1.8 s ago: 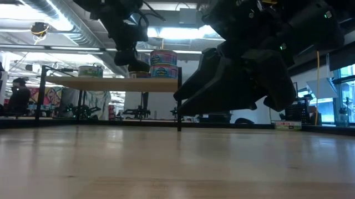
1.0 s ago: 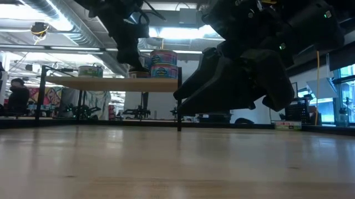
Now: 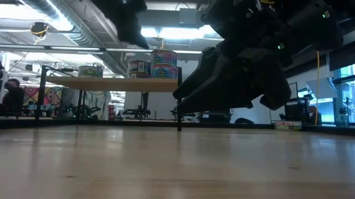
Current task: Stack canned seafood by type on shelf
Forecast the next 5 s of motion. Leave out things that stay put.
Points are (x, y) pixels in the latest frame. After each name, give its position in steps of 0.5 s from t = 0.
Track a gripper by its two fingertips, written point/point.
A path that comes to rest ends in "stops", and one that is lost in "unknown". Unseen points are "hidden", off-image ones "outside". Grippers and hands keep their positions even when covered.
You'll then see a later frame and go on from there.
pink and blue salmon can: hidden hidden hidden hidden hidden hidden (206, 130) (203, 129) (200, 129) (198, 123) (200, 122)
robot's left gripper: (145, 42)/(148, 48) (133, 33)/(128, 31) (116, 41)/(102, 33) (128, 37)/(117, 25) (128, 36)/(118, 24) (128, 42)/(118, 30) (136, 65)/(129, 57) (173, 83)/(169, 76) (185, 111)/(184, 110) (183, 114)/(183, 114) (183, 116)/(183, 116)
robot's right gripper: (178, 109)/(175, 96) (177, 108)/(173, 96) (338, 42)/(293, 73) outside outside/(347, 119) (217, 118)/(216, 118) (176, 94)/(178, 97) (255, 71)/(237, 76) (242, 76)/(229, 79) (236, 106)/(212, 92) (225, 124)/(205, 99)

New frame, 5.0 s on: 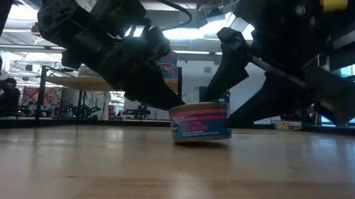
pink and blue salmon can: (200, 122) (202, 123) (199, 125) (196, 127) (192, 126) (187, 122) (185, 118) (183, 115) (182, 111) (179, 95) (175, 79)
robot's left gripper: (183, 116)/(183, 116) (180, 117)/(180, 117) (180, 116)/(180, 116) (179, 112)/(179, 112) (177, 107)/(177, 107) (179, 112)/(179, 112) (175, 115)/(175, 115) (174, 116)/(174, 116) (172, 119)/(172, 119) (169, 74)/(166, 68) (154, 50)/(139, 44)
robot's right gripper: (225, 124)/(205, 99) (234, 140)/(211, 111) (224, 151)/(204, 120) (224, 134)/(204, 100) (223, 133)/(204, 102) (215, 141)/(199, 112) (203, 135)/(190, 107) (185, 128)/(179, 104) (184, 127)/(182, 112) (198, 109)/(196, 98) (170, 81)/(173, 76)

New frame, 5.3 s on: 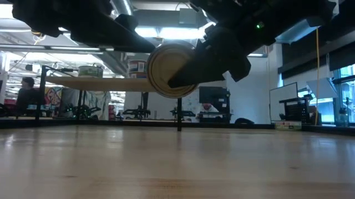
pink and blue salmon can: (173, 70) (172, 70) (170, 70) (165, 66) (153, 57) (141, 48) (133, 46) (132, 55) (133, 66) (135, 69) (136, 71)
robot's left gripper: (155, 50)/(142, 45) (151, 56)/(142, 54) (151, 58)/(141, 53) (151, 59)/(147, 56) (153, 55)/(147, 51) (149, 53)/(144, 52) (130, 33)/(129, 40) (131, 51)/(130, 59) (130, 62)/(131, 70) (133, 68)/(135, 77) (133, 50)/(134, 52)
robot's right gripper: (169, 80)/(172, 76) (170, 85)/(174, 81) (163, 80)/(168, 77) (164, 78)/(170, 76) (152, 62)/(158, 62) (164, 65)/(170, 67) (207, 91)/(205, 84) (207, 96)/(205, 86) stops

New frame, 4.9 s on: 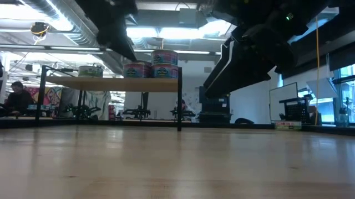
pink and blue salmon can: hidden hidden hidden hidden hidden hidden (306, 140) (208, 128) (191, 126) stops
robot's left gripper: (134, 55)/(135, 61) (139, 39)/(131, 25) (134, 53)/(126, 38) (133, 55)/(124, 41) (131, 58)/(123, 44) (131, 58)/(122, 45) (131, 58)/(122, 45) (132, 58)/(124, 45) (142, 59)/(139, 47) (177, 94)/(178, 93) (177, 111)/(177, 110)
robot's right gripper: (206, 95)/(205, 86) (243, 92)/(228, 87) outside outside outside outside outside (210, 112)/(220, 123) (210, 81)/(211, 87) (247, 104)/(238, 101) (247, 111)/(236, 108)

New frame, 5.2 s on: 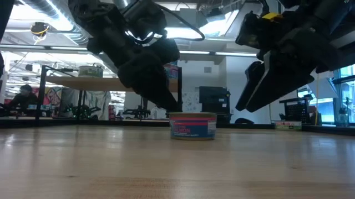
pink and blue salmon can: (192, 126) (191, 125) (189, 124) (188, 123) (185, 121) (183, 119) (179, 114) (179, 112) (176, 107) (170, 101) (165, 94)
robot's left gripper: (178, 114)/(178, 114) (172, 120)/(172, 120) (169, 121)/(169, 121) (167, 122)/(167, 122) (166, 121)/(166, 121) (167, 120)/(167, 120) (172, 112)/(172, 110) (160, 83)/(154, 76) (144, 72)/(134, 69) (145, 73)/(134, 70) (147, 79)/(136, 79)
robot's right gripper: (246, 109)/(237, 108) (228, 94)/(218, 90) (218, 111)/(206, 91) (218, 136)/(200, 106) (209, 137)/(193, 109) (196, 136)/(183, 111) (187, 126)/(183, 111) (184, 113)/(183, 103) (179, 105)/(179, 97) (168, 83)/(169, 80) (161, 75)/(163, 76)

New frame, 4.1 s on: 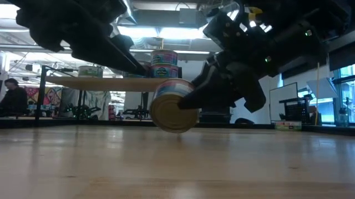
pink and blue salmon can: (175, 106) (169, 99) (164, 93) (159, 87) (152, 74) (146, 70) (133, 51) (134, 48) (136, 49) (136, 52) (136, 55)
robot's left gripper: (144, 72)/(134, 69) (145, 74)/(135, 70) (146, 79)/(134, 79) (148, 72)/(137, 69) (151, 66)/(141, 64) (150, 63)/(142, 63) (131, 31)/(128, 33) (130, 20)/(132, 28) (136, 42)/(137, 50) (137, 46)/(138, 53) (138, 49)/(140, 57)
robot's right gripper: (178, 104)/(179, 96) (167, 79)/(167, 77) (161, 75)/(163, 77) (159, 71)/(162, 73) (154, 59)/(158, 64) (155, 59)/(162, 67) (165, 66)/(167, 70) (166, 68)/(168, 72) (169, 75)/(170, 77) (175, 74)/(169, 78) (175, 74)/(168, 78)

